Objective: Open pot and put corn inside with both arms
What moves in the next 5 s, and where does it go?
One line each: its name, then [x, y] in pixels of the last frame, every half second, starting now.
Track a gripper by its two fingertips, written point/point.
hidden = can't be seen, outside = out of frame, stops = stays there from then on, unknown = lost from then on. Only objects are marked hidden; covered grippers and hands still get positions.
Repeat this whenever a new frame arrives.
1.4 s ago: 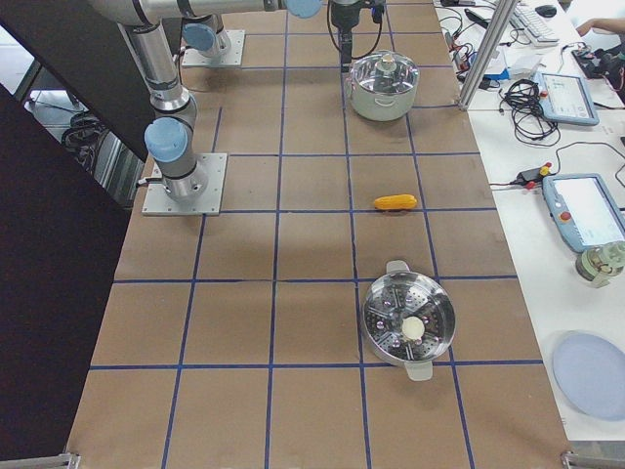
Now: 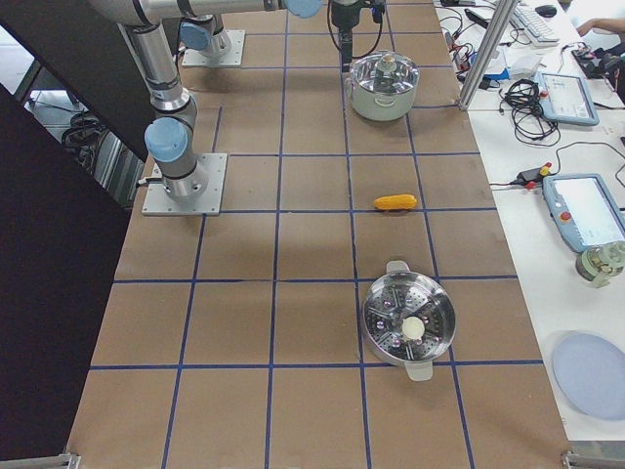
glass pot lid: [385, 71] [385, 71] [385, 71] [385, 71] [385, 71] [385, 70] [386, 57] [383, 25] [375, 32] [370, 38] [369, 42]
left gripper: [346, 71]/[346, 64] [346, 71]/[346, 64] [346, 71]/[346, 64] [346, 71]/[346, 64] [346, 71]/[346, 64] [346, 71]/[346, 64] [347, 73]/[347, 66] [357, 86]/[357, 78] [392, 150]/[391, 141] [410, 189]/[409, 180] [407, 195]/[406, 188]
right gripper: outside outside outside [391, 60]/[390, 54] [390, 64]/[389, 59] [390, 64]/[389, 59] [391, 49]/[390, 44] [386, 20]/[386, 15] [378, 26]/[378, 22] [373, 30]/[373, 25] outside

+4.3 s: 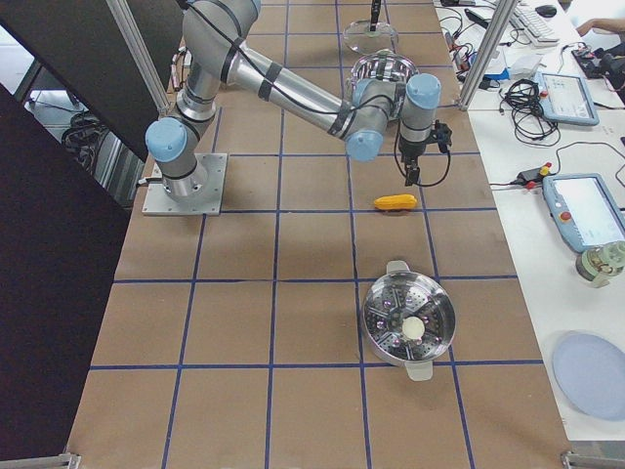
yellow corn cob: [394, 202] [396, 201] [397, 200] [399, 192] [402, 138] [403, 89] [394, 65] [391, 77] [388, 88] stops
left gripper: [411, 186]/[410, 177] [408, 192]/[407, 184] [406, 199]/[405, 192] [404, 197]/[403, 191] [405, 143]/[404, 137] [405, 93]/[404, 88] [394, 70]/[394, 64] [392, 79]/[392, 73] [390, 88]/[389, 81] [366, 82]/[366, 76] [343, 77]/[343, 70]

